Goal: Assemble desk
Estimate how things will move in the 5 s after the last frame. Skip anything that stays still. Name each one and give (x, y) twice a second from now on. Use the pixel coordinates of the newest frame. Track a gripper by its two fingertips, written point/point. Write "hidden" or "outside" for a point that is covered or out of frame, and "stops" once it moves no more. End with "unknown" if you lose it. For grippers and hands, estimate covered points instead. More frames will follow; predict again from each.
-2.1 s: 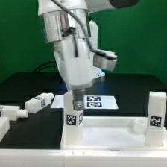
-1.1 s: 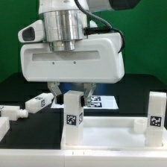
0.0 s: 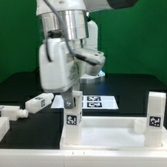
white square tabletop: (114, 136) (112, 136) (112, 136) (112, 136) (112, 136) (112, 136) (112, 136) (112, 136) (112, 136) (112, 137) (113, 123)
white tagged desk leg: (73, 118) (71, 118) (71, 118) (71, 118) (71, 118) (71, 118) (71, 118) (71, 118) (71, 118) (71, 119) (74, 106)
white tagged desk leg: (155, 120) (153, 120) (153, 120) (153, 120) (153, 120) (153, 120) (153, 120) (153, 120) (153, 120) (154, 121) (158, 104)
gripper: (74, 103)/(70, 107) (73, 102)/(67, 107) (93, 74)/(85, 80) (95, 80)/(88, 88) (102, 96)/(98, 107) (105, 101)/(108, 112) (105, 108)/(107, 118) (104, 117)/(105, 128) (104, 121)/(104, 124) (104, 122)/(104, 122) (105, 103)/(105, 103)

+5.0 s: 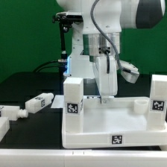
white square tabletop: (113, 123) (118, 117) (123, 112) (128, 107) (123, 103) (113, 102) (96, 104) (93, 109) (94, 115) (96, 121) (107, 131)
white tagged desk leg: (74, 106) (102, 101) (130, 96) (158, 91) (159, 86) (153, 81) (138, 79) (133, 83) (130, 88) (130, 94) (140, 102)
white tagged desk leg: (158, 104) (157, 95) (155, 86) (154, 77) (126, 74) (109, 72) hidden hidden hidden (64, 90) (72, 99)
gripper: (105, 103)/(105, 103) (111, 97)/(112, 98) (108, 92)/(109, 92) (99, 94)/(101, 94) (91, 98)/(93, 98) (87, 99)/(89, 99) (93, 105)/(94, 104) (83, 107)/(83, 106) (96, 123)/(96, 122) (97, 128)/(97, 127) (115, 140)/(115, 138)

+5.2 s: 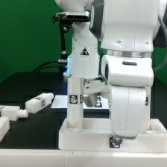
white tagged desk leg: (144, 105) (140, 103) (144, 106) (143, 107) stops
gripper: (117, 141)/(117, 139) (112, 140)/(112, 138) (118, 143)/(117, 142) (116, 146)/(115, 142) (95, 123)/(103, 114) (89, 124)/(108, 116) (54, 102)/(86, 99) (47, 95)/(82, 95) (32, 78)/(65, 79) (14, 78)/(42, 79) (12, 79)/(40, 79)

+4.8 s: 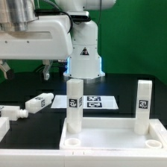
gripper: (12, 78)/(41, 79) (16, 86)/(42, 86) (22, 86)/(46, 86) (14, 87)/(35, 89) (17, 90)/(36, 93) (19, 91)/(37, 94) (23, 94)/(41, 98) (24, 96)/(42, 101) (27, 99)/(44, 104) (28, 101)/(45, 106) (31, 102)/(43, 105)

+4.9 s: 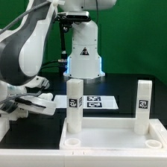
white tagged desk leg: (39, 103) (45, 96) (37, 88) (32, 76) (34, 71) (49, 69) (86, 74) (105, 82) (137, 90) (154, 99) (157, 108)
gripper: (31, 102)/(42, 106) (32, 95)/(40, 97) (21, 81)/(30, 82) (18, 59)/(28, 58) (18, 58)/(29, 58) (43, 44)/(58, 43) (80, 47)/(95, 47) (106, 58)/(121, 58) (151, 67)/(166, 67) (147, 72)/(163, 72) (151, 83)/(166, 83)

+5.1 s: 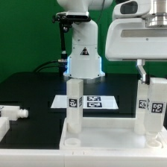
white tagged desk leg: (157, 109) (158, 116) (159, 119) (157, 119) (158, 119) (158, 119) (155, 119) stops
gripper: (150, 83)/(166, 83) (153, 89)/outside (153, 93)/outside (150, 93)/outside (141, 95)/outside (139, 94)/outside (150, 96)/(165, 97) (153, 96)/(165, 99) (155, 97)/(161, 100) outside (158, 98)/outside

